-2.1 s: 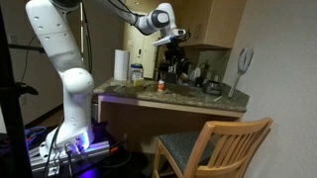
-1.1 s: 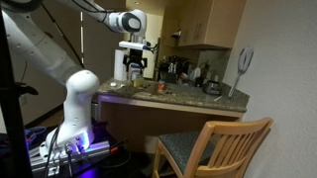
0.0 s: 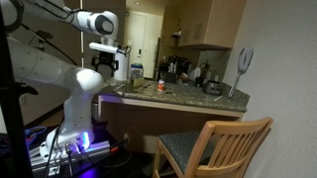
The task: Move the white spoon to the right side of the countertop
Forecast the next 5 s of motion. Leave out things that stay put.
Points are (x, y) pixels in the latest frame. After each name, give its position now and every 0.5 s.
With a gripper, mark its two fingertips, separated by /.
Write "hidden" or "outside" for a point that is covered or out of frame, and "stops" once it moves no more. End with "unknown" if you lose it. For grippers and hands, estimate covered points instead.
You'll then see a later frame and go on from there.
gripper: (112, 76)/(97, 74) (108, 71)/(93, 70) (102, 72)/(86, 70) (119, 65)/(106, 64) (126, 65)/(114, 65) (121, 79)/(109, 79) (120, 79)/(109, 79) (122, 85)/(111, 84) (121, 87)/(111, 86) stops

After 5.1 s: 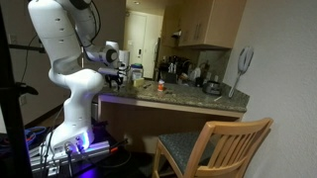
white plastic spoon: (118, 88) (117, 87) (118, 85) (125, 79) (131, 69) (139, 75) (142, 76) (146, 80) (149, 81) (151, 86) (151, 88)
gripper: (119, 88)/(111, 87) (115, 88)/(113, 87) (115, 88)/(114, 87) (125, 80)/(124, 80) (131, 70)/(129, 70) (138, 76)/(137, 76) (142, 78)/(141, 78) (146, 81)/(145, 81) (150, 81)/(149, 80) (151, 86)/(150, 86) (151, 87)/(150, 87)

